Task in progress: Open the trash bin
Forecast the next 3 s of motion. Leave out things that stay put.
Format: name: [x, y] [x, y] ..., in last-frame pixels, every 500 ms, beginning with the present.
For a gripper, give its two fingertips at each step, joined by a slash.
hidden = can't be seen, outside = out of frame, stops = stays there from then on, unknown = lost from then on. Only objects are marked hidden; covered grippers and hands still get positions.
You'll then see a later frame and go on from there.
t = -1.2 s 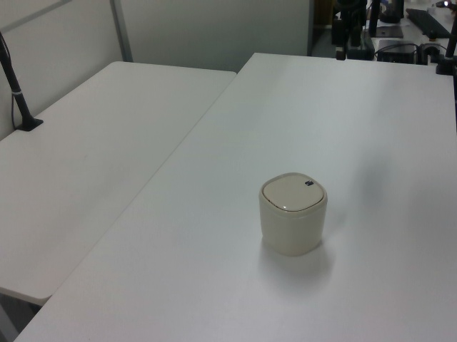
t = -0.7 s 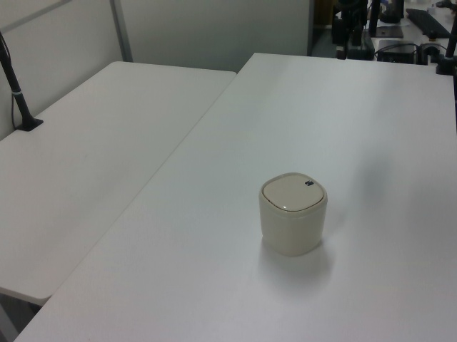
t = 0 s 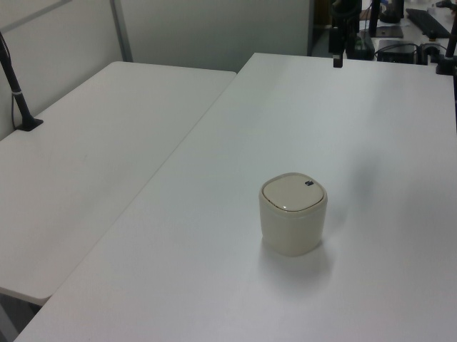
gripper: [351, 55]/[338, 68] [329, 84]/[331, 88] [306, 154]/[306, 154] [298, 192]/[298, 192] [296, 189]/[296, 189] [304, 124]/[305, 125] [340, 64]/[339, 72]

